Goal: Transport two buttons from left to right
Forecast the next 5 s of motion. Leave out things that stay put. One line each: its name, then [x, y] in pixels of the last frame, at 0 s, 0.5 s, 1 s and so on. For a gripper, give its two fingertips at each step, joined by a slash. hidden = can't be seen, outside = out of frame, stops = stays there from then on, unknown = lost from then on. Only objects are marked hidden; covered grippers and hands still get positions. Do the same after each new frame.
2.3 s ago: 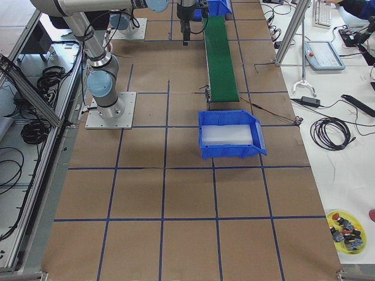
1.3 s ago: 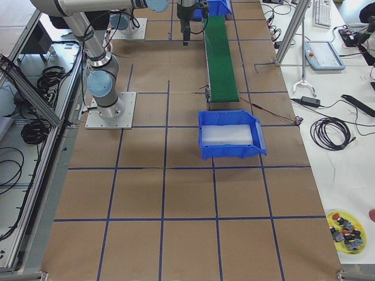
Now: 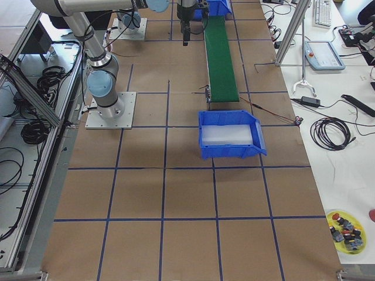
robot's left gripper: outside outside outside outside outside/[201, 1] [201, 3]/[201, 9] [200, 5]/[201, 11] [201, 6]/[201, 9] outside outside outside

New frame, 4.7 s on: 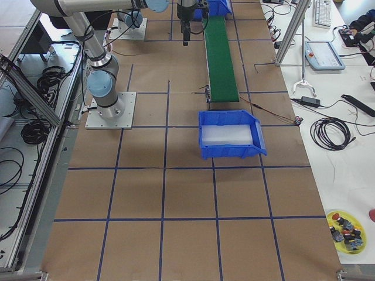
yellow-capped push button: hidden hidden [217, 7] [216, 17] [215, 24] [215, 27] [216, 29] [216, 31] [216, 33] [216, 35] [217, 37]
robot's left gripper: outside outside [219, 12]/[220, 14] [218, 22]/[219, 25] [217, 25]/[218, 28] [219, 15]/[222, 21] outside/[225, 4] outside outside outside outside

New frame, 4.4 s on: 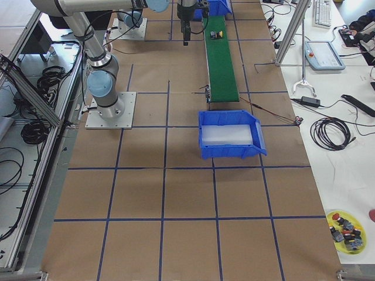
yellow-capped push button: [216, 35] [217, 37] [217, 39] [217, 41] [217, 43] [218, 45] [218, 47] [218, 49] [219, 52] [219, 54] [220, 56]
robot's left gripper: outside outside outside [215, 0]/[215, 6] [213, 5]/[214, 11] [214, 7]/[214, 10] [215, 3]/[215, 6] outside outside outside [221, 9]/[222, 12]

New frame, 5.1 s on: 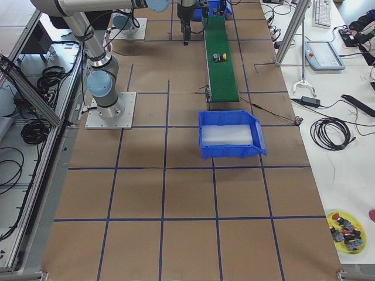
yellow-capped push button: [220, 57] [220, 59] [220, 62] [220, 64] [221, 67] [222, 69] [222, 72] [222, 75] [223, 77] [225, 78] [227, 78]
red-capped push button: [219, 11] [217, 14] [216, 18] [215, 20] hidden hidden hidden hidden hidden hidden hidden
robot's left gripper: [221, 12]/[221, 15] [219, 17]/[219, 20] [217, 20]/[218, 22] [217, 20]/[218, 24] [219, 11]/[220, 18] outside/[213, 4] outside outside stops
robot's right gripper: [184, 33]/[186, 45] [184, 34]/[186, 46] [186, 35]/[188, 47] [195, 39]/[197, 51] [215, 47]/[218, 58] [227, 57]/[229, 69] [229, 63]/[231, 75] [226, 66]/[226, 77] [223, 72]/[223, 82] [224, 80]/[224, 85] [228, 79]/[228, 84]

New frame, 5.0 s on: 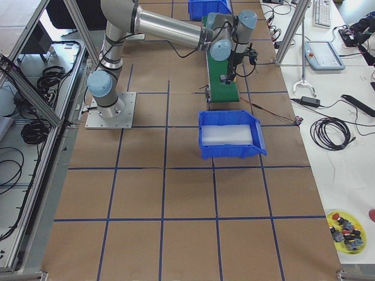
yellow-capped push button: [227, 78] [226, 99] [224, 119] [220, 128] [216, 133] stops
red-capped push button: hidden hidden [217, 41] [218, 42] [218, 44] [218, 47] [218, 49] [219, 51] [219, 54] [220, 57] [220, 59]
robot's right gripper: [228, 79]/[228, 84] [229, 96]/[230, 102] [226, 123]/[227, 129] [219, 130]/[220, 136] [215, 133]/[216, 140] [216, 131]/[217, 142] [223, 126]/[225, 138] [231, 102]/[233, 117] [230, 69]/[232, 81] [224, 50]/[224, 61] [222, 50]/[222, 61]

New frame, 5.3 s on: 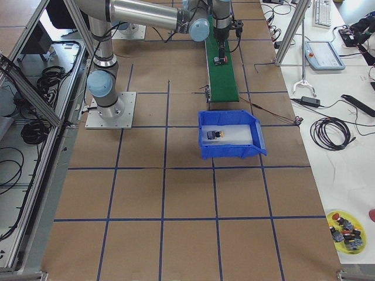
red-capped push button: [220, 60] [221, 63] [221, 66] [221, 69] [221, 71] [221, 74] [221, 76] [226, 77] [230, 87] [233, 105] [237, 123]
robot's right gripper: [222, 52]/[222, 63] [222, 57]/[223, 69] [225, 60]/[225, 71] [225, 61]/[226, 73] [225, 65]/[225, 76] [223, 69]/[223, 80] [219, 76]/[219, 81] [226, 77]/[226, 82] [235, 86]/[236, 92] [237, 107]/[239, 114] [235, 123]/[237, 130]

